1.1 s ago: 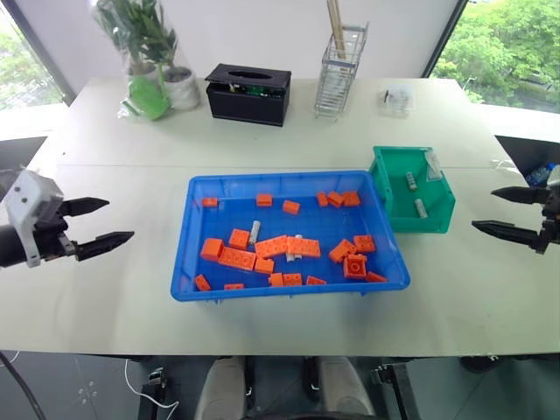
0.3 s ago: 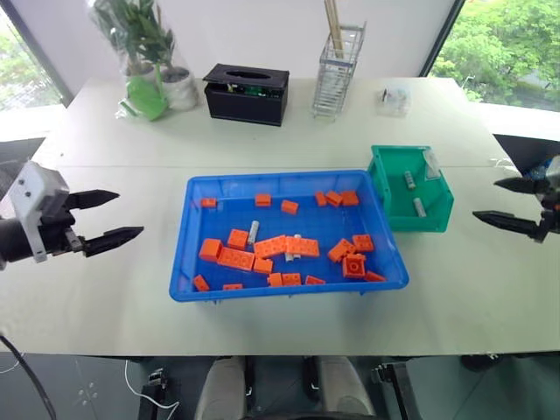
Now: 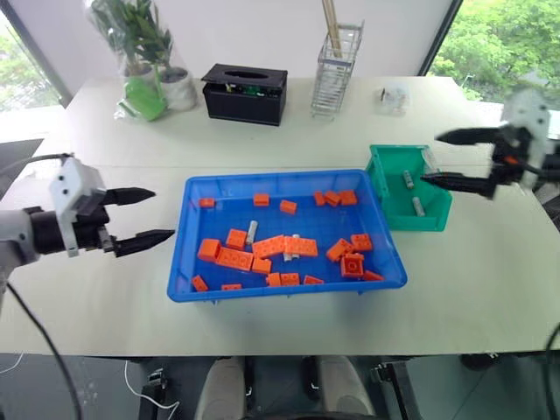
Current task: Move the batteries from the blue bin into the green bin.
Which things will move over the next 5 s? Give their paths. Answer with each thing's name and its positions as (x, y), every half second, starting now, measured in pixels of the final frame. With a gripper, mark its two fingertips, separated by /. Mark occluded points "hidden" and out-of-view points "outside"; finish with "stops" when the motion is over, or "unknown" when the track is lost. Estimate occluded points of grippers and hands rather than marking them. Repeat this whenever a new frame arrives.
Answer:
grey battery: (254, 232) (254, 232) (254, 231) (258, 222) (303, 178) (400, 178) hidden (393, 196) hidden hidden hidden
long orange brick: (303, 247) (303, 247) (303, 247) (304, 246) (304, 246) (304, 246) (304, 246) (296, 239) (257, 207) (217, 221) (211, 233)
long orange brick: (271, 247) (271, 247) (271, 246) (271, 244) (272, 243) (272, 243) (272, 243) (272, 243) (272, 243) (272, 243) (269, 234)
left gripper: (156, 194)/(175, 232) (199, 215)/(205, 261) (198, 216)/(204, 261) (202, 211)/(208, 257) (209, 209)/(216, 254) (217, 211)/(224, 254) (220, 207)/(227, 251) (225, 210)/(233, 255) (221, 208)/(230, 251) stops
right gripper: (435, 138)/(419, 178) (276, 189)/(268, 225) (260, 213)/(250, 243) (261, 211)/(251, 232) (308, 164)/(295, 186) (410, 160)/(386, 180) (343, 185)/(332, 222) (298, 224)/(297, 258) (261, 199)/(259, 220) (242, 196)/(238, 223) (266, 217)/(264, 241)

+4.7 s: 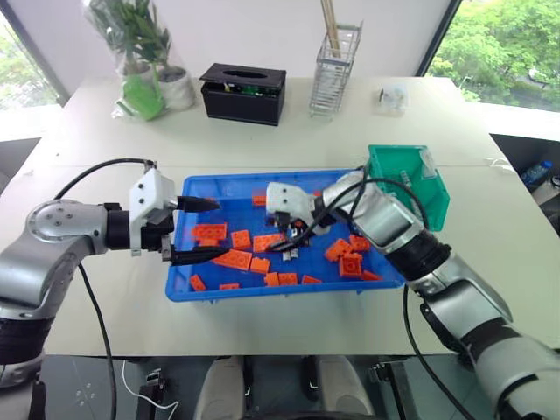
grey battery: (288, 249) (288, 249) (288, 249) (288, 249) (288, 249) (287, 250) (308, 217) (391, 177) (405, 198) hidden hidden
long orange brick: (272, 243) (267, 226) (277, 215) (297, 219) (298, 224) stops
left gripper: (220, 206)/(230, 249) (221, 206)/(231, 249) (222, 205)/(232, 248) (224, 203)/(234, 247) (224, 205)/(234, 248) (224, 205)/(234, 249) (225, 204)/(234, 248) (229, 202)/(239, 245) stops
right gripper: (269, 222)/(267, 249) (264, 212)/(261, 234) (274, 205)/(271, 222) (291, 205)/(289, 231) (286, 221)/(289, 257) (286, 234)/(286, 265) (306, 204)/(302, 231) (395, 166)/(379, 189) (392, 153)/(373, 180) (312, 208)/(306, 245) (297, 234)/(294, 265)

